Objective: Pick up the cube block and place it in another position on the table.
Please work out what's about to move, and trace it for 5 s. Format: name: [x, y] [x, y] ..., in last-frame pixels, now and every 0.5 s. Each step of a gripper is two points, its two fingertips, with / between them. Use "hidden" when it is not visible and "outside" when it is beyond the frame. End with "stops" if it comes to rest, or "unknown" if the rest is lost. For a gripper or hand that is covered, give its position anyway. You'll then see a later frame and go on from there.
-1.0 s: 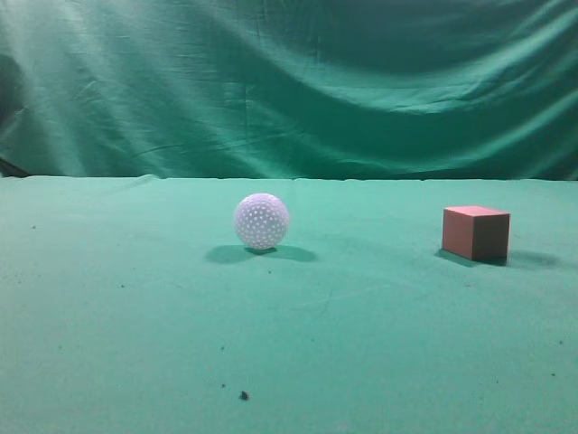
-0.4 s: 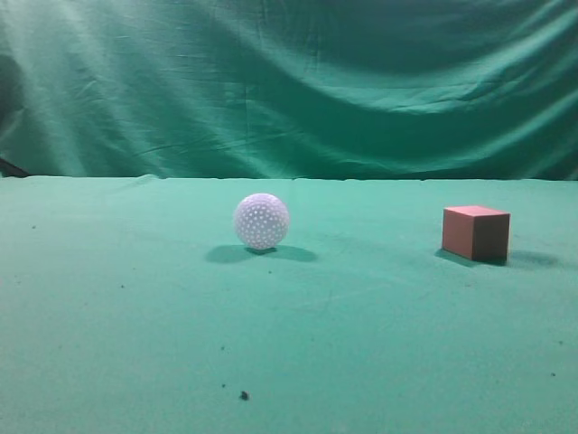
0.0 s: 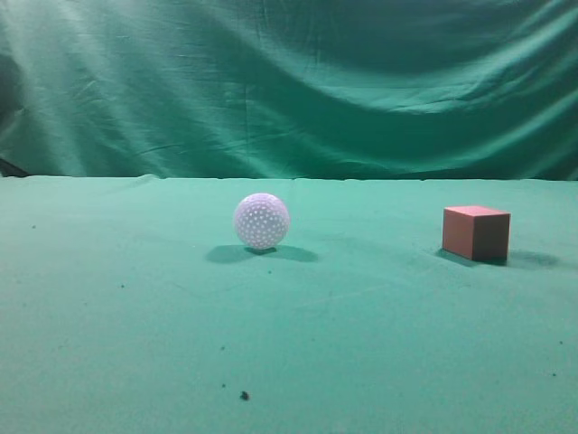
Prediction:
pink cube block: [476, 233] [476, 233] [476, 233] [475, 232] [455, 200] [435, 167] [415, 135] [429, 176] [434, 200] stops
black robot gripper: outside outside outside outside outside outside [403, 135]/[441, 132] [416, 176]/[452, 174] [410, 182]/[470, 182] outside outside

